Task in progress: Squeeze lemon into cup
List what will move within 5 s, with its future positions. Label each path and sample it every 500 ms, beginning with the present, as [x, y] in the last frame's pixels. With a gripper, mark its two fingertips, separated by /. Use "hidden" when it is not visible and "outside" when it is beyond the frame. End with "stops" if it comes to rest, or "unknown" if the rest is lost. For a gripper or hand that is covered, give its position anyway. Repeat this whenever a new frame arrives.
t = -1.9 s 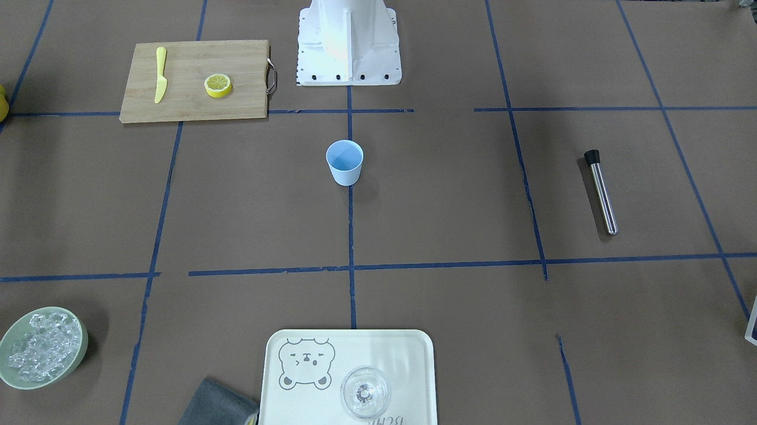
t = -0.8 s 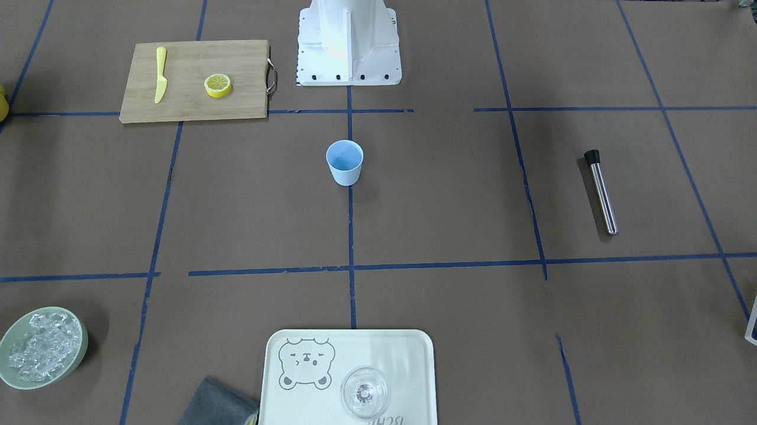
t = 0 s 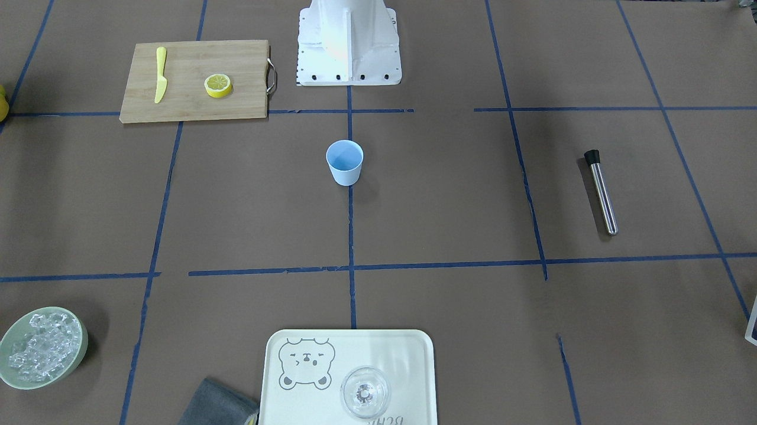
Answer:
robot's right gripper: outside [28, 140]/outside [126, 119]/[80, 128] [187, 99]/[145, 107] [224, 81]/[185, 89] [235, 78]/[198, 83] [235, 83]/[198, 87] [233, 86]/[197, 89] [232, 86]/[200, 89] [229, 86]/[203, 89] [230, 84]/[205, 86]

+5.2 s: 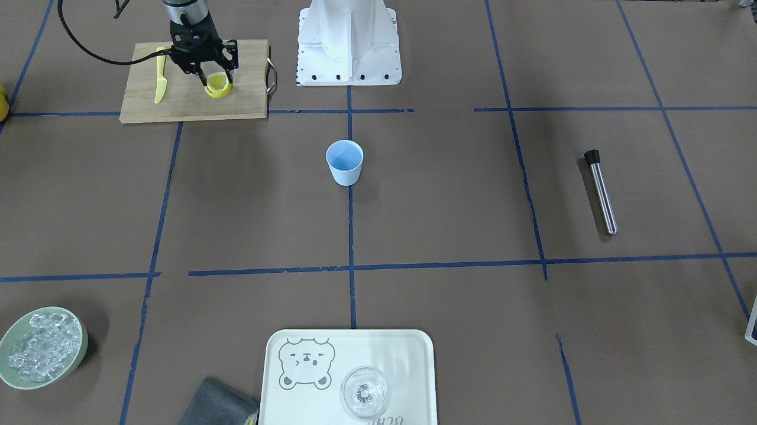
lemon slice: [218, 83] [219, 80] [221, 78] [226, 78] [251, 97] [284, 120] [323, 145] [332, 148] [339, 149] [342, 157] [344, 165]
robot's right gripper: [230, 82]/[206, 85] [229, 78]/[211, 81] [231, 75]/[212, 78] [237, 75]/[218, 78] [261, 90]/[241, 93] [295, 119]/[273, 122] [342, 148]/[318, 149] [350, 153]/[325, 154] [353, 149]/[325, 150] [355, 147]/[324, 147] [298, 142]/[257, 143]

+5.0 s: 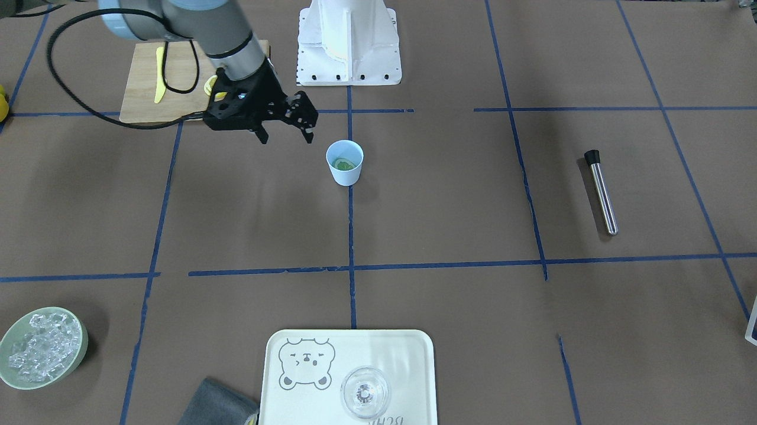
steel muddler with black tip: [601, 191] [601, 191] [601, 191] [601, 191] [602, 191] [590, 189] [512, 174] [427, 154] [391, 139] [355, 124] [349, 132]
robot's left gripper: outside [705, 191]/[668, 184] [652, 206]/[615, 201] [631, 217]/[594, 213] [618, 219]/[600, 218] [601, 219]/[589, 216] [510, 202]/[498, 195] [407, 163]/[394, 152] [363, 128]/[350, 117] [356, 123]/[343, 113] [348, 133]/[335, 124]
robot's right gripper: [307, 141]/[266, 142] [215, 156]/[171, 158] [195, 159]/[151, 162] [195, 159]/[150, 162] [195, 159]/[151, 162] [196, 158]/[151, 161] [192, 152]/[147, 156] [184, 147]/[140, 151] [178, 150]/[134, 154] [175, 154]/[130, 157] [173, 157]/[129, 159]

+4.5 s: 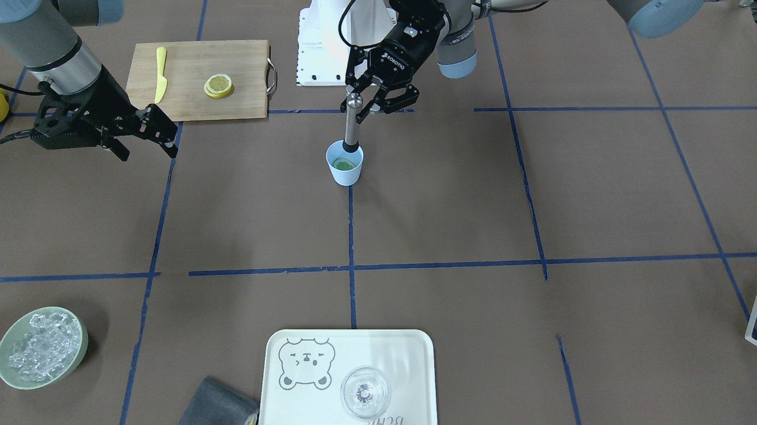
steel muddler with black tip: [352, 123] [348, 133] [344, 142] [344, 147] [343, 153] [338, 142] [330, 120] [400, 148] [475, 178] [550, 208] [597, 198]
robot's left gripper: [356, 123]/[342, 113] [348, 134]/[335, 125] [342, 145]/[330, 137] [342, 156]/[329, 148] [343, 157]/[331, 149] [341, 155]/[329, 147] [330, 118]/[317, 108] [355, 105]/[339, 96] [419, 200]/[402, 193] [552, 242]/[536, 236] [627, 222]/[614, 221]
robot's right gripper: [174, 155]/[130, 157] [173, 157]/[129, 159] [172, 157]/[128, 159] [172, 156]/[127, 159] [172, 156]/[127, 159] [171, 156]/[126, 159] [168, 157]/[123, 160] [165, 159]/[120, 161] [162, 160]/[117, 162] [152, 168]/[106, 169] [146, 171]/[101, 171]

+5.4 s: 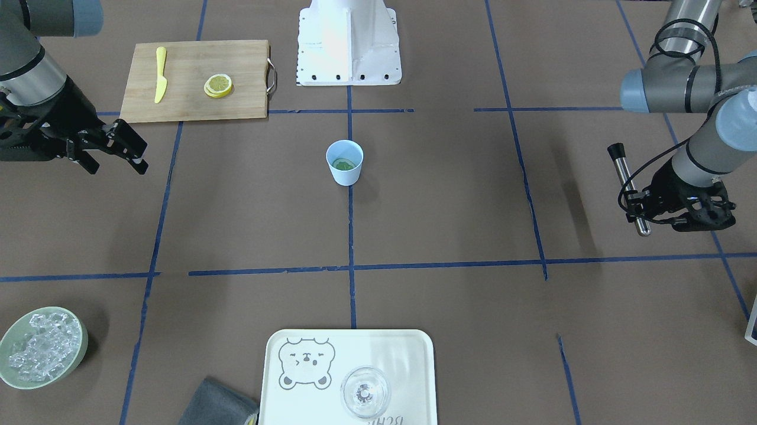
steel muddler with black tip: [629, 189] [619, 189] [608, 189] [598, 189] [596, 189] stops
robot's left gripper: [643, 218]/[630, 218] [624, 217]/[611, 218] [611, 216]/[598, 216] [607, 216]/[595, 216] [606, 216]/[594, 216] [606, 216]/[593, 216] [614, 215]/[585, 215] [633, 216]/[601, 213] outside/[723, 204] outside outside
robot's right gripper: [144, 171]/[99, 170] [145, 170]/[100, 170] [146, 172]/[101, 171] [146, 171]/[101, 171] [147, 171]/[102, 171] [147, 171]/[102, 171] [147, 171]/[102, 170] [135, 172]/[89, 173] [28, 193]/outside outside outside

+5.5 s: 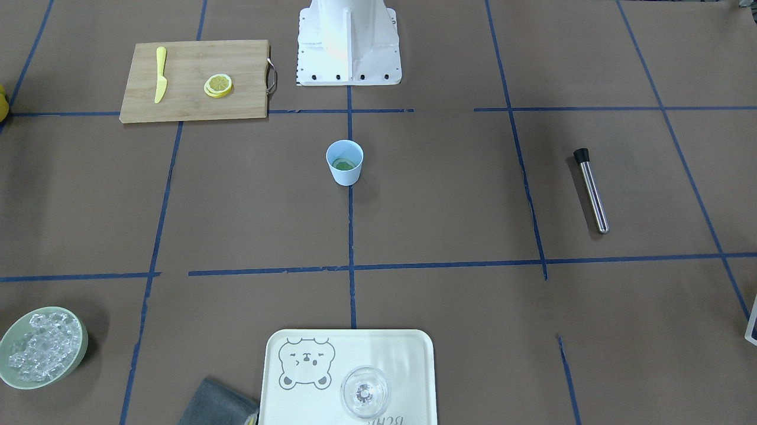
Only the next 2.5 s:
robot's left gripper: outside outside outside/[756, 148] outside stops

